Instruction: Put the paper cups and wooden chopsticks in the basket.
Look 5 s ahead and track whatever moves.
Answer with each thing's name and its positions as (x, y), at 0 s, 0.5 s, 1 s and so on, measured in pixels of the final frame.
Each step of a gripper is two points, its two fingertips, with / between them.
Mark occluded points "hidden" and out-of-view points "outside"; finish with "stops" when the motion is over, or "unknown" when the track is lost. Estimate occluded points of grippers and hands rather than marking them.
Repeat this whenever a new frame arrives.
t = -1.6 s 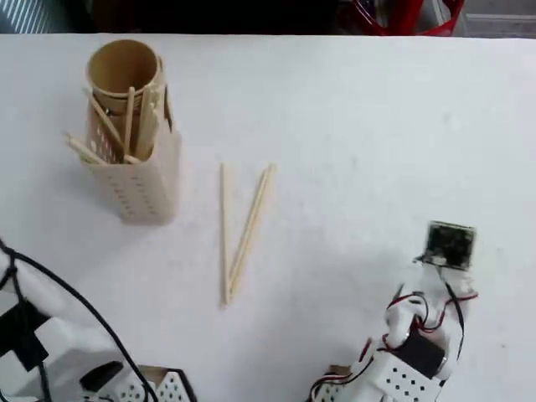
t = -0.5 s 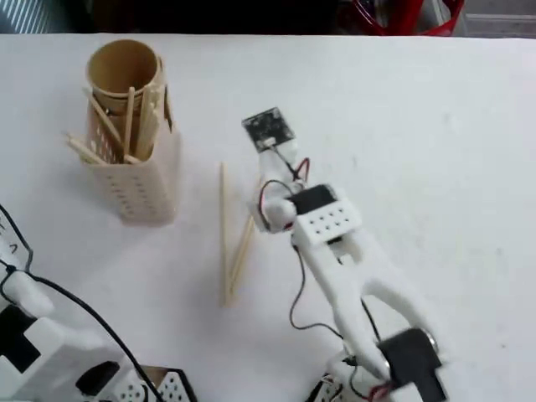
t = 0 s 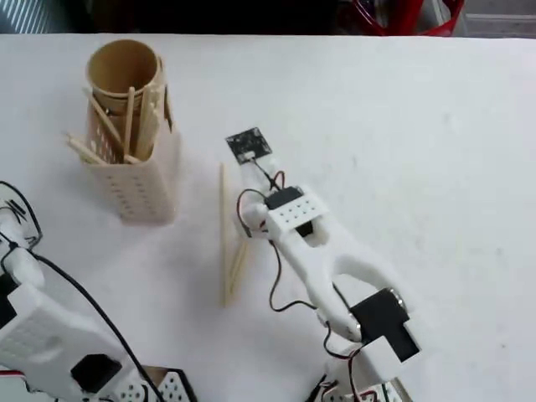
wooden chopstick: (252, 231) (262, 231) (272, 230) (280, 228) (289, 198) (282, 116) (178, 63) (132, 51) (123, 73) (142, 136) (142, 136)
right gripper: (247, 232)/(265, 224) (256, 231)/(272, 225) (264, 230)/(278, 225) (274, 227)/(284, 224) (286, 201)/(292, 199) (277, 123)/(287, 122) (172, 67)/(183, 65) (125, 51)/(137, 49) (125, 58)/(141, 53) (168, 86)/(193, 76) (222, 199)/(240, 189)

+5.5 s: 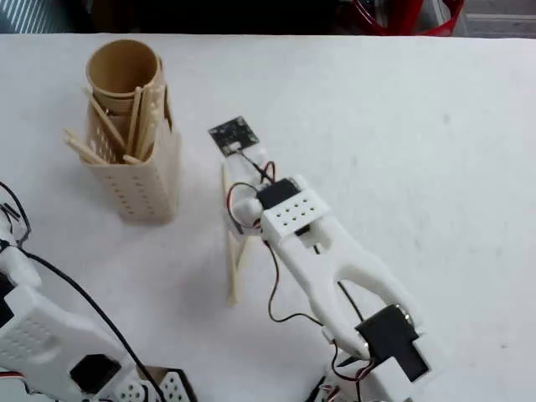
wooden chopstick: (248, 234) (246, 234) (254, 212) (265, 197) (243, 165) (172, 97) (112, 71) (70, 49) hidden (145, 147) (145, 147)
left gripper: outside outside outside outside (19, 291)/(27, 289) (57, 312)/(64, 311) (61, 315)/(68, 314) stops
right gripper: (237, 232)/(255, 224) (239, 234)/(251, 228) (250, 215)/(258, 211) (262, 201)/(269, 198) (241, 170)/(249, 167) (170, 106)/(180, 101) (107, 73)/(118, 69) (62, 45)/(73, 39) (108, 74)/(133, 59) (235, 160)/(258, 149) (227, 221)/(245, 209)

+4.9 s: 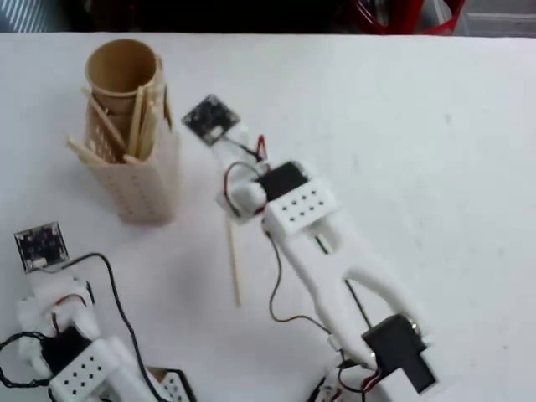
wooden chopstick: (230, 234) (230, 234) (236, 233) (248, 210) (192, 121) (142, 56) (119, 85) (95, 115) stops
left gripper: (61, 316)/(69, 314) (61, 316)/(69, 314) (61, 316)/(69, 314) (61, 316)/(69, 314) (61, 316)/(69, 314) (61, 316)/(69, 314) (61, 316)/(69, 314) (61, 316)/(69, 314) (63, 315)/(71, 313) (70, 310)/(78, 309) (82, 305)/(90, 305)
right gripper: (228, 213)/(246, 201) (225, 245)/(239, 234) (233, 243)/(242, 236) (248, 219)/(255, 215) (188, 126)/(197, 122) (137, 53)/(150, 48) (125, 57)/(142, 51) (112, 62)/(134, 54) (244, 163)/(257, 157) (307, 275)/(315, 271) (353, 296)/(360, 292)

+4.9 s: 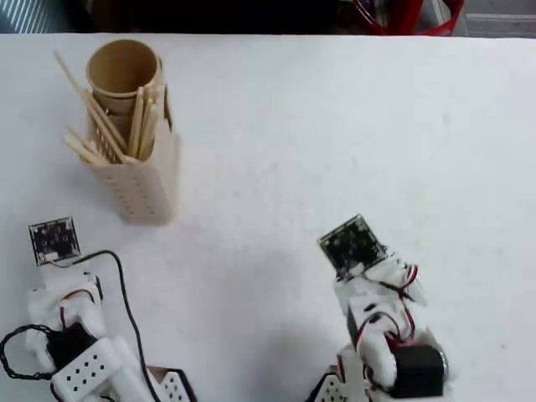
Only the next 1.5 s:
left gripper: (70, 310)/(78, 309) (119, 290)/(127, 291) (128, 289)/(136, 291) (128, 289)/(136, 291)
right gripper: (348, 295)/(354, 291) (370, 300)/(377, 299) stops

